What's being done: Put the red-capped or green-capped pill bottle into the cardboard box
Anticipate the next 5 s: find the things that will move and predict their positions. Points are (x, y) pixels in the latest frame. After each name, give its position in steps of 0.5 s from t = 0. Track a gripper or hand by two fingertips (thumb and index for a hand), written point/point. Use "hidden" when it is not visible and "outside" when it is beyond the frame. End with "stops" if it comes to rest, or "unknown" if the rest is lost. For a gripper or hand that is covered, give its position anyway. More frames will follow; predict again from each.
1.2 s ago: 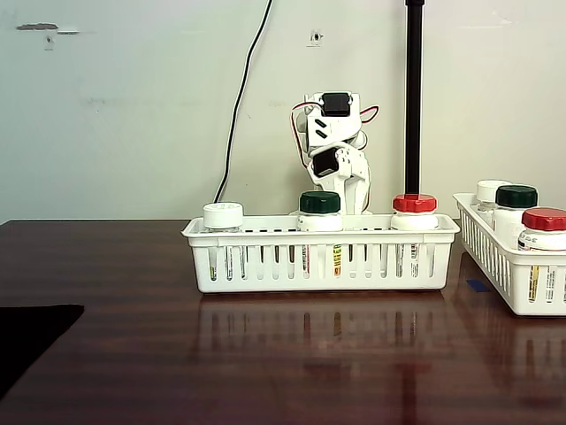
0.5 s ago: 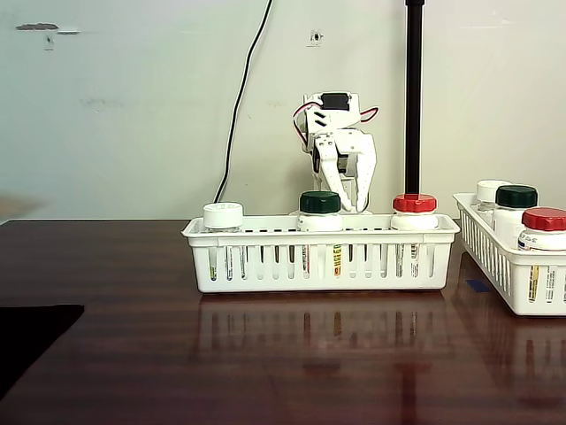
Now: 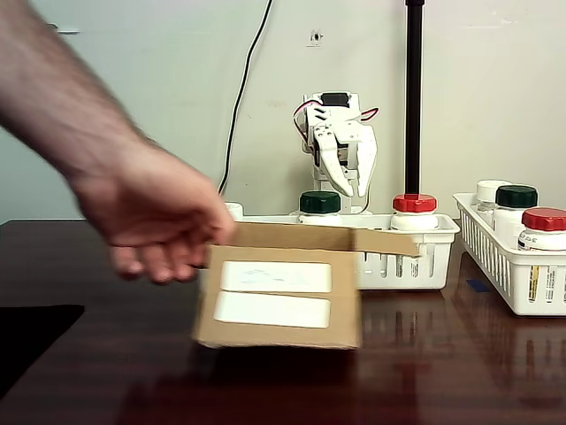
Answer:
cardboard box: (283, 284) (314, 296) (314, 296) (314, 296) (314, 296) (314, 296) (314, 296) (314, 296) (313, 296) (310, 296) (303, 297)
green-capped pill bottle: (320, 237) (320, 237) (320, 237) (320, 237) (320, 237) (328, 237) (333, 218) (339, 194) (340, 175) (334, 163) (331, 192)
red-capped pill bottle: (542, 258) (542, 258) (542, 258) (542, 258) (542, 258) (542, 258) (450, 233) (336, 203) (270, 203) (277, 250) (275, 270)
white robot gripper: (350, 196)/(362, 196) (348, 175)/(360, 175) (284, 137)/(337, 138) (288, 189)/(344, 192) (295, 201)/(354, 205) (301, 217)/(353, 218) (308, 200)/(358, 201) (315, 175)/(364, 177) (317, 154)/(366, 157) (309, 140)/(360, 144) (307, 166)/(360, 171)
human hand: (227, 241)/(203, 263) (210, 222)/(170, 234) outside (166, 31)/(159, 51) (217, 65)/(212, 78) (252, 85)/(243, 96) (261, 111)/(263, 112) (262, 138)/(280, 128) (245, 166)/(270, 151) (198, 195)/(221, 185) outside

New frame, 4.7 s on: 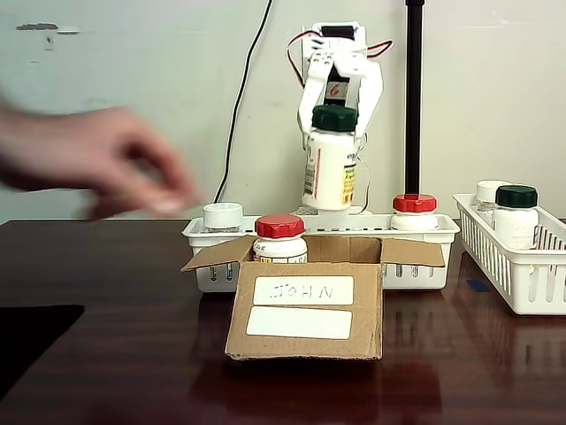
cardboard box: (309, 297) (300, 298) (299, 298) (299, 298) (299, 298) (286, 282) hidden hidden hidden hidden hidden
green-capped pill bottle: (332, 158) (332, 210) (336, 245) (334, 268) (334, 268) (317, 254) hidden hidden hidden hidden hidden
red-capped pill bottle: (280, 269) (273, 271) (272, 271) (272, 271) (272, 271) (257, 266) hidden hidden hidden hidden hidden
white robot gripper: (306, 135)/(358, 138) (308, 186)/(362, 191) (312, 223)/(367, 230) (301, 240)/(368, 249) (321, 166)/(374, 173) (325, 120)/(337, 121) (331, 140)/(342, 142) (337, 170)/(349, 170) (342, 204)/(358, 204) (351, 225)/(367, 224) (363, 227)/(376, 226)
human hand: (180, 206)/(202, 198) outside outside outside (200, 212)/(201, 287) (219, 242)/(212, 288) outside outside outside outside outside

